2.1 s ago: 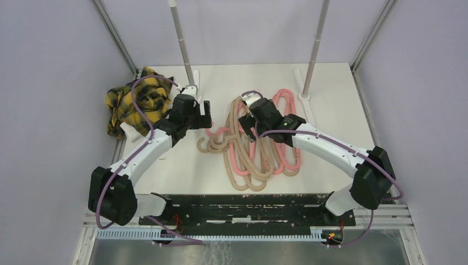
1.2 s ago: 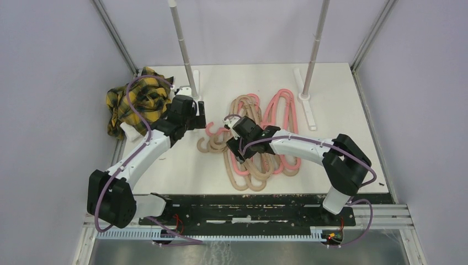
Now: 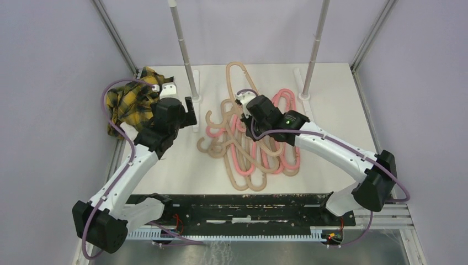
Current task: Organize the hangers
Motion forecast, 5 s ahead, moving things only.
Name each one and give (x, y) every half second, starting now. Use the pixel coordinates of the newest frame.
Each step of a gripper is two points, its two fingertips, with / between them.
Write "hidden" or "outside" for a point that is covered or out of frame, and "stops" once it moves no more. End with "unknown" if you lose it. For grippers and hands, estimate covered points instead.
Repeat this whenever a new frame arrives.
beige hanger: (248, 113) (256, 56) (251, 30) (262, 28) (263, 32) (271, 35) (268, 34) (264, 35) (257, 35) stops
beige hanger: (246, 138) (246, 138) (246, 138) (246, 138) (246, 138) (246, 138) (246, 138) (247, 137) (253, 132) (272, 112) (287, 75)
robot's right gripper: (250, 132)/(250, 132) (249, 70)/(249, 70) (245, 43)/(245, 43) (258, 41)/(258, 42) (272, 59)/(286, 68) (278, 121)/(297, 119) (253, 165)/(265, 156) (258, 169)/(266, 163) (264, 165)/(265, 164) (277, 155)/(279, 154) (286, 124)/(288, 124)

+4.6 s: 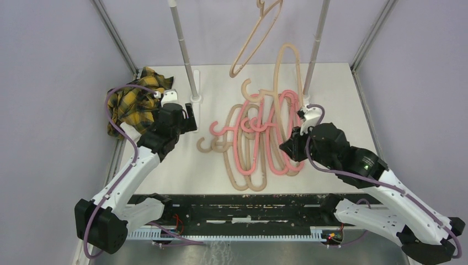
beige hanger: (282, 100) (288, 66) (292, 42) (291, 34) (291, 32) (290, 34) (291, 36) (294, 37) (292, 37) stops
robot's right gripper: (281, 145)/(283, 144) (285, 116)/(287, 115) (277, 100)/(278, 100) (270, 73)/(271, 74) (283, 54)/(283, 55) (288, 57)/(288, 61) (307, 62)/(319, 73) (309, 54)/(324, 60) (259, 40)/(274, 40) (216, 45)/(234, 39) (206, 41)/(229, 29)

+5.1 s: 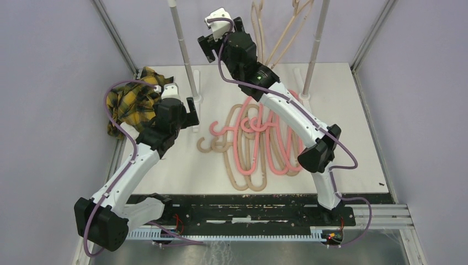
beige hanger: (259, 37) (261, 37) (289, 38) (317, 37) (341, 38) (325, 35) (321, 36) (322, 37) stops
beige hanger: (289, 34) (288, 35) (299, 36) (322, 36) (345, 37) (329, 35) (326, 36) (327, 37) (330, 37) stops
white and grey clothes rack: (250, 60) (250, 60) (250, 60) (252, 60) (267, 60) stops
robot's left gripper: (173, 117)/(195, 113) (174, 118)/(196, 114) (176, 118)/(197, 115) (177, 120)/(198, 117) (179, 120)/(199, 117) stops
robot's right gripper: (208, 41)/(230, 29) (212, 28)/(235, 17) (240, 16)/(264, 9) (279, 16)/(303, 14) (305, 19)/(330, 20) (292, 35)/(316, 29) (260, 81)/(280, 71) (270, 135)/(286, 127) (280, 146)/(294, 142) (276, 147)/(286, 145) (281, 146)/(283, 146)

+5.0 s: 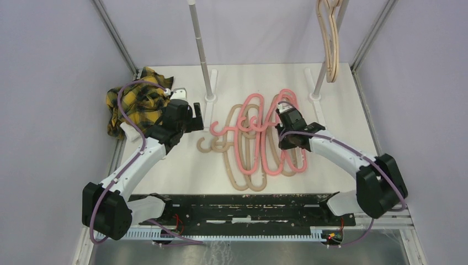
pink hanger: (286, 130) (252, 81) (229, 42) (223, 32) (220, 27) (218, 29) (208, 39) (209, 33) (211, 39) stops
robot's right gripper: (281, 145)/(282, 145) (249, 97)/(250, 97) (222, 59)/(223, 60) (212, 46)/(213, 47) (210, 38)/(211, 39) (206, 39)/(208, 41) (215, 47)/(231, 54) (254, 136)/(269, 133) (247, 155)/(259, 151) (233, 163)/(244, 157) (242, 158)/(244, 157)

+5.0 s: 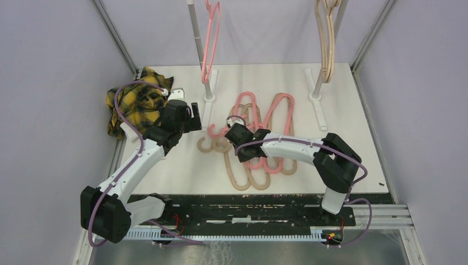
pink hanger: (243, 131) (239, 131) (251, 125) (255, 121) (268, 117) (267, 130) (270, 136) (272, 136) (273, 130) (277, 113) (271, 95)
pink hanger: (272, 133) (272, 133) (272, 133) (272, 133) (272, 133) (278, 133) (282, 132) stops
robot's right gripper: (242, 157)/(245, 156) (242, 151)/(245, 150) (253, 143)/(255, 143) (256, 139)/(259, 138) (273, 136)/(276, 136) (268, 156)/(270, 156) (264, 162)/(266, 162) (262, 164)/(270, 163) (267, 161)/(269, 160) (270, 145)/(272, 145) (262, 128)/(264, 129)

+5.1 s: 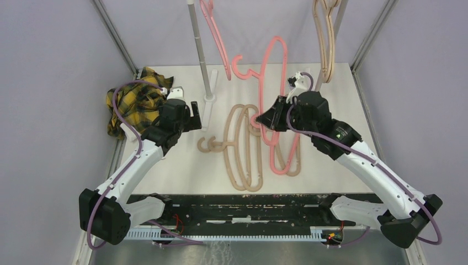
pink hanger: (268, 89) (250, 54) (244, 35) (237, 35) (233, 34) (231, 35) (227, 37) stops
pink hanger: (283, 132) (283, 132) (283, 132) (283, 132) (283, 132) (283, 132) (283, 132) (283, 132) (283, 132) (282, 126) (284, 114)
robot's right gripper: (258, 118)/(260, 118) (239, 82)/(241, 83) (233, 56)/(234, 57) (228, 48)/(229, 50) (222, 49)/(223, 51) (221, 59)/(225, 65) (238, 83)/(251, 87) (267, 151)/(281, 150) (267, 151)/(278, 150) (273, 147)/(273, 147) (270, 132)/(270, 132)

